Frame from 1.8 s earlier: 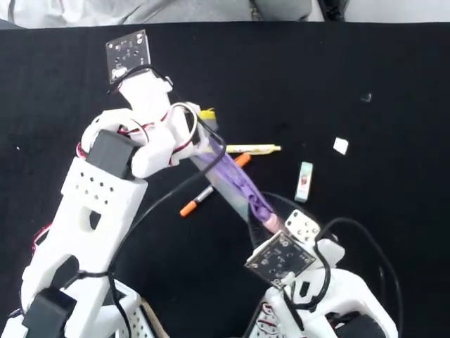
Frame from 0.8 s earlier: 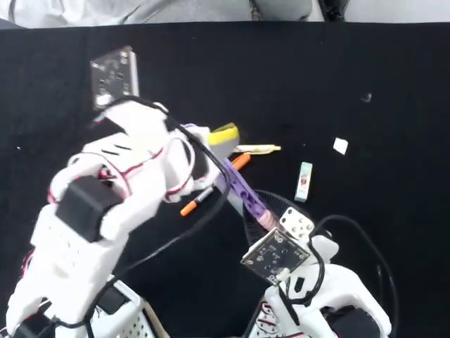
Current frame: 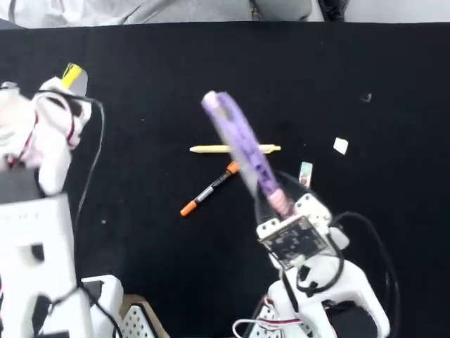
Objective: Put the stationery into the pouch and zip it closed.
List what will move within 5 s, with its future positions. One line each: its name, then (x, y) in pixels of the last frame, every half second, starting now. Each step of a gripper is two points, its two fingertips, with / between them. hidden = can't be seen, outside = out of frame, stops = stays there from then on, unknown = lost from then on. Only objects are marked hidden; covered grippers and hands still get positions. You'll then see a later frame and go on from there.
translucent pouch with purple zipper: (246, 154) (277, 138) (319, 142) (315, 149) (314, 149) (314, 149) (314, 149) (309, 150) (297, 151) (271, 157) (244, 160)
yellow pen: (236, 149) (236, 149) (236, 149) (236, 149) (236, 148) (236, 148) (236, 148) (230, 134) (215, 100) (135, 55) (62, 14)
pale pink pen: (236, 138) (267, 114) (313, 120) (309, 130) (308, 131) (307, 131) (307, 132) (303, 132) (291, 133) (263, 139) (233, 143)
left gripper: (48, 84)/(73, 65) (93, 94)/(115, 84) (160, 111)/(184, 111) (218, 143)/(234, 161) (220, 141)/(235, 157) (223, 139)/(235, 154) (223, 141)/(232, 152) (217, 134)/(223, 140) (205, 108)/(212, 113) (130, 59)/(139, 60) (61, 14)/(70, 9)
right gripper: (257, 181)/(273, 172) (282, 165)/(299, 156) (319, 165)/(335, 160) (315, 176)/(330, 172) (315, 176)/(330, 172) (314, 176)/(330, 172) (314, 176)/(330, 172) (311, 177)/(326, 172) (301, 179)/(317, 173) (279, 183)/(294, 175) (255, 182)/(269, 173)

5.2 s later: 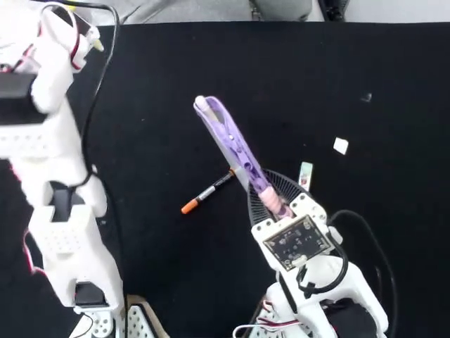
translucent pouch with purple zipper: (238, 158) (223, 166) (219, 168) (219, 168) (219, 169) (221, 169) (222, 168) (224, 169) (227, 172) (225, 173) (224, 169)
yellow pen: (63, 4) (53, 29) (73, 40) (99, 49) (126, 57) (140, 64) (151, 71) (166, 78) (186, 85) (156, 138) (120, 194)
pale pink pen: (227, 142) (210, 149) (207, 151) (208, 152) (208, 153) hidden hidden hidden hidden hidden (210, 156)
left gripper: (61, 7)/(70, 2) (52, 30)/(61, 24) (76, 48)/(86, 42) (108, 65)/(118, 59) (141, 82)/(150, 76) (155, 93)/(165, 86) (164, 101)/(175, 95) (176, 110)/(190, 104) (191, 118)/(213, 114) (195, 129)/(224, 127) (165, 120)/(192, 116)
right gripper: (250, 177)/(263, 169) (236, 185)/(248, 175) (233, 187)/(245, 177) (233, 187)/(245, 177) (233, 187)/(245, 177) (233, 187)/(245, 177) (233, 187)/(245, 177) (234, 187)/(246, 177) (235, 187)/(246, 177) (233, 186)/(245, 177) (233, 184)/(245, 174)

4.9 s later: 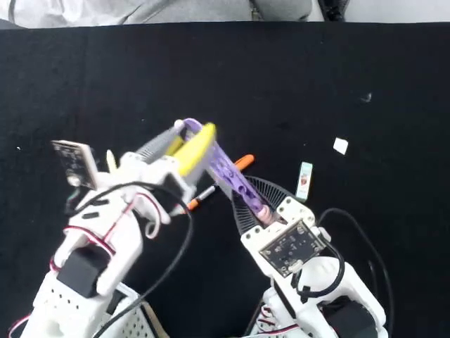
translucent pouch with purple zipper: (225, 171) (221, 159) (220, 160) (218, 161) (218, 162) (218, 163) (218, 163) (218, 163) (218, 163) (216, 165) (214, 167)
yellow pen: (120, 194) (120, 194) (120, 194) (120, 194) (120, 194) (120, 194) (120, 194) (120, 193) (119, 183) (114, 135) (110, 87)
pale pink pen: (210, 159) (207, 142) (207, 144) (207, 145) (207, 147) (207, 149) (207, 149) (207, 149) (206, 149) (205, 151) (204, 153)
left gripper: (184, 124)/(213, 125) (86, 102)/(108, 84) (94, 125)/(115, 111) (101, 148)/(123, 138) (104, 159)/(124, 151) (103, 160)/(120, 153) (106, 158)/(118, 154) (109, 157)/(117, 154) (107, 146)/(115, 143) (95, 97)/(104, 91) (83, 47)/(92, 40)
right gripper: (233, 186)/(245, 176) (232, 175)/(247, 165) (231, 175)/(246, 165) (230, 176)/(244, 166) (230, 177)/(244, 167) (230, 177)/(243, 168) (230, 177)/(243, 168) (230, 177)/(243, 168) (230, 178)/(243, 168) (228, 179)/(241, 169) (226, 181)/(240, 171)

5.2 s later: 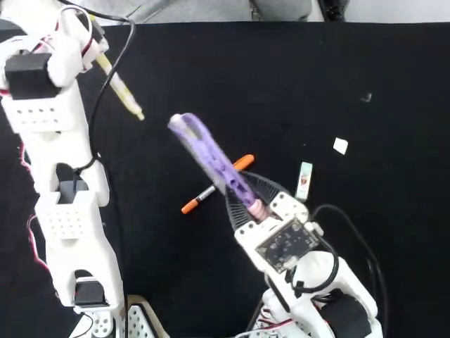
translucent pouch with purple zipper: (214, 168) (198, 180) (198, 180) (198, 180) (198, 180) (197, 181) (197, 181) (197, 180) (198, 181) (201, 179) (204, 177)
yellow pen: (108, 68) (98, 68) (96, 89) (101, 101) (88, 91) (103, 97) (95, 103) (85, 108) (109, 114) (147, 126) (188, 141)
pale pink pen: (203, 154) (186, 168) (186, 168) (186, 168) (186, 168) (185, 168) (185, 169) (186, 168) (189, 168) hidden hidden
left gripper: (78, 27)/(88, 19) (56, 20)/(65, 11) (53, 41)/(63, 33) (63, 52)/(73, 45) (43, 51)/(53, 43) (62, 73)/(73, 63) (52, 80)/(64, 71) (42, 87)/(52, 77) (66, 89)/(77, 80) (109, 97)/(122, 90) (156, 108)/(171, 104)
right gripper: (226, 182)/(239, 171) (212, 194)/(223, 182) stops

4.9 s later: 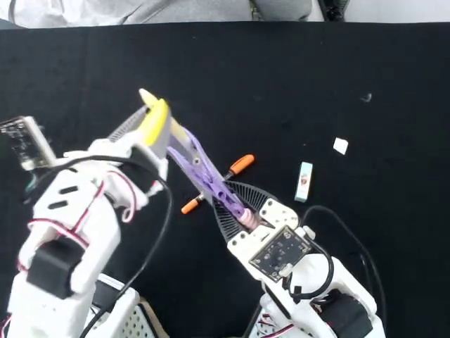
translucent pouch with purple zipper: (203, 177) (209, 174) (207, 175) (205, 177) (204, 178) (202, 176) (214, 173) (228, 178) (210, 163) (240, 163) (267, 142)
yellow pen: (183, 138) (207, 152) (206, 155) (201, 155) (198, 159) (196, 158) (214, 150) (224, 150) (214, 144) (229, 115) (259, 101)
left gripper: (150, 105)/(164, 100) (183, 120)/(199, 118) (182, 124)/(199, 122) (178, 123)/(211, 121) (181, 116)/(215, 115) (58, 72)/(103, 62) (14, 103)/(41, 73) (137, 91)/(167, 81) (178, 121)/(211, 129) (56, 127)/(86, 114) (56, 125)/(85, 110)
right gripper: (212, 194)/(224, 181) (213, 193)/(225, 180) (213, 193)/(225, 181) (214, 193)/(226, 180) (214, 193)/(226, 181) (214, 192)/(227, 180) (236, 197)/(250, 182) (247, 203)/(264, 188) (219, 191)/(243, 184) (248, 149)/(269, 145) (274, 152)/(296, 148)

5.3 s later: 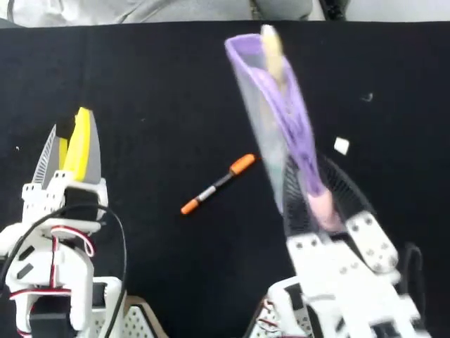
translucent pouch with purple zipper: (283, 130) (285, 134) (288, 139) (299, 141) (311, 142) (311, 142) (311, 142) (288, 145) (261, 152) (229, 168) (203, 180)
yellow pen: (277, 92) (281, 95) (286, 99) (300, 101) (316, 102) (316, 102) (316, 102) (288, 106) (257, 116) (218, 136) (188, 151)
orange and black marker: (218, 184) (218, 184) (218, 184) (218, 184) (218, 184) (218, 184) (221, 182) (152, 97) (109, 52) (107, 69) (105, 82)
left gripper: (56, 124)/(84, 108) (86, 119)/(115, 108) (115, 114)/(147, 108) (160, 141)/(184, 144) (210, 175)/(223, 189) (212, 180)/(219, 189) (219, 180)/(227, 188) (152, 101)/(161, 98) (112, 61)/(124, 52) (116, 80)/(130, 71) (118, 96)/(134, 86)
right gripper: (290, 154)/(311, 149) (291, 148)/(311, 144) (292, 141)/(310, 138) (302, 143)/(320, 141) (314, 146)/(332, 145) (314, 146)/(332, 145) (314, 146)/(332, 145) (294, 150)/(312, 147) (268, 162)/(286, 156) (236, 184)/(251, 173) (210, 201)/(223, 187)

